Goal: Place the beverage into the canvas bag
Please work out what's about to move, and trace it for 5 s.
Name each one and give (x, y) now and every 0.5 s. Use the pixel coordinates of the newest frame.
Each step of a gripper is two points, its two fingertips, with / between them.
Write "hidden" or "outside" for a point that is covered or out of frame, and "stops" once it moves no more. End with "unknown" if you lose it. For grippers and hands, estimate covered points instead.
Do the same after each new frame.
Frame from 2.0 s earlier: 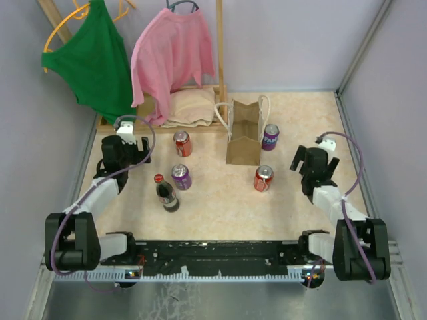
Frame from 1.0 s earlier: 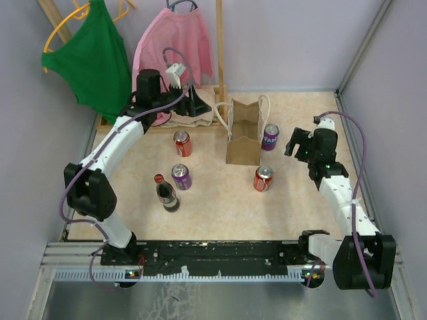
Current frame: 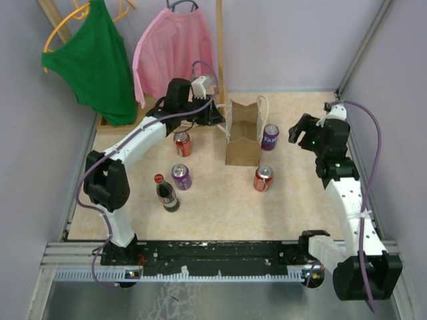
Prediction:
brown canvas bag: (244, 133) (239, 146) (228, 156) (227, 160) (224, 170) (223, 178) stops
robot's left gripper: (221, 120)/(225, 120) (215, 133)/(216, 134) (207, 147)/(208, 148) (206, 163)/(207, 163) (205, 168)/(206, 169) (203, 175)/(207, 178) (194, 141)/(206, 151) (159, 122)/(176, 126) (166, 121)/(181, 128) (177, 128)/(190, 137) (177, 135)/(189, 143)
robot's right gripper: (292, 129)/(309, 134) (279, 125)/(296, 129) (275, 126)/(293, 129) (275, 127)/(292, 130) (274, 128)/(291, 131) (272, 129)/(290, 131) (274, 129)/(293, 132) (273, 105)/(296, 110) (269, 116)/(292, 120) (271, 122)/(294, 127) (272, 125)/(295, 131)

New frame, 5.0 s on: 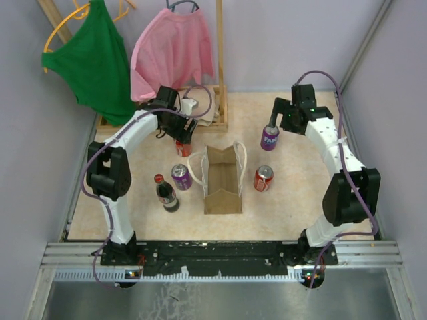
red cola can: (183, 143) (180, 147) (183, 111) (213, 148) (223, 165) (225, 166) (225, 168) (227, 170) (230, 168) stops
robot's left gripper: (176, 134)/(189, 143) (176, 138)/(187, 145) (173, 100)/(186, 110) (208, 133)/(216, 146) (218, 151)/(225, 164) (220, 156)/(227, 168) (221, 157)/(230, 168) (223, 159)/(232, 170) (226, 157)/(235, 168) (228, 157)/(237, 168) (229, 150)/(241, 164)
robot's right gripper: (272, 125)/(294, 131) (272, 129)/(295, 135) (274, 129)/(296, 135) (274, 129)/(297, 135) (274, 133)/(297, 139) (276, 136)/(298, 142) stops

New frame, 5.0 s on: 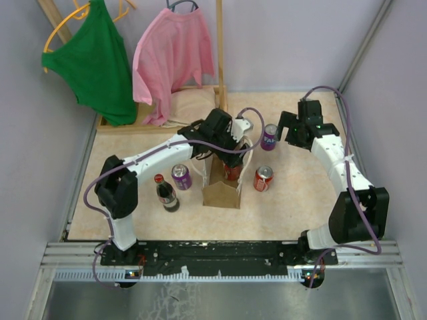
purple Fanta can: (270, 137) (270, 137) (270, 137) (270, 138) (271, 130) (268, 101) (225, 110) (218, 143) (218, 148) (219, 148) (220, 153)
robot's left gripper: (229, 150)/(241, 164) (219, 133)/(234, 148) (175, 123)/(193, 132) (165, 131)/(184, 139) (167, 132)/(185, 140) (168, 135)/(185, 142) (168, 137)/(185, 144) (168, 139)/(185, 146) stops
robot's right gripper: (277, 138)/(300, 144) (277, 128)/(300, 135) (263, 111)/(284, 114) (262, 134)/(283, 135) (265, 137)/(279, 138) (264, 100)/(280, 102) (217, 103)/(235, 102) (212, 143)/(230, 140) (212, 147)/(228, 144) (212, 148)/(228, 145) (212, 152)/(227, 149)

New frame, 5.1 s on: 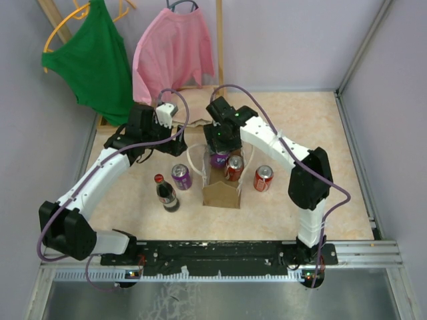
red cola can: (263, 179) (263, 179) (263, 179) (263, 179) (263, 179) (263, 179) (263, 179) (263, 179) (263, 179) (267, 158) (272, 131)
robot's right gripper: (213, 154)/(228, 151) (212, 157)/(227, 154) (212, 160)/(227, 156) (208, 156)/(229, 150) (204, 142)/(226, 136) (237, 111)/(264, 110) (262, 157)/(286, 159) (254, 163)/(276, 165) (254, 173)/(275, 175) (258, 174)/(273, 175) (265, 131)/(282, 133)

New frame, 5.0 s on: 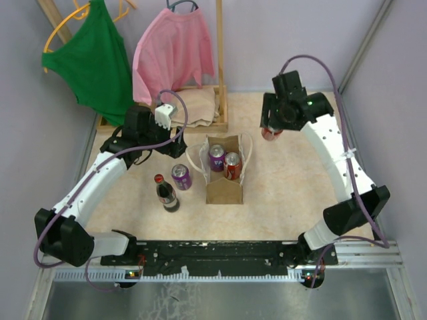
red cola can: (273, 129) (252, 105) (224, 141) (220, 155) (214, 161) (213, 165) (212, 169) (213, 171) stops
robot's right gripper: (265, 125)/(283, 126) (244, 101)/(263, 102) (215, 139)/(232, 136) (211, 151)/(227, 148) (205, 159)/(221, 155) (204, 164)/(220, 160) (204, 165)/(219, 161) (206, 168)/(221, 164) (208, 171)/(222, 166) (202, 165)/(219, 160) (200, 161)/(218, 155)

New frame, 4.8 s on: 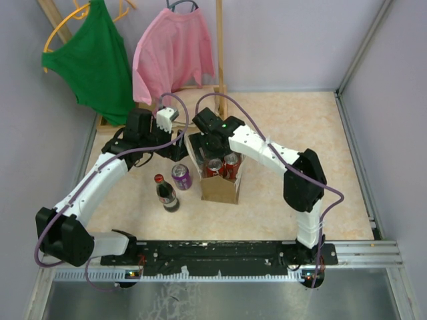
purple Fanta can: (181, 177) (181, 177) (181, 177) (181, 177) (181, 177) (181, 177) (181, 177) (183, 178) (183, 178) (179, 165) (174, 147)
robot's left gripper: (173, 144)/(189, 152) (170, 141)/(187, 149) (146, 138)/(165, 141) (134, 152)/(151, 147) (131, 163)/(147, 155) stops
robot's right gripper: (200, 163)/(219, 156) (191, 133)/(210, 127) (185, 116)/(204, 110) (164, 127)/(181, 118) (164, 160)/(177, 149) (170, 170)/(183, 159) (172, 180)/(185, 168) (175, 181)/(188, 170) (179, 183)/(190, 174) (175, 175)/(188, 165) (169, 149)/(183, 139)

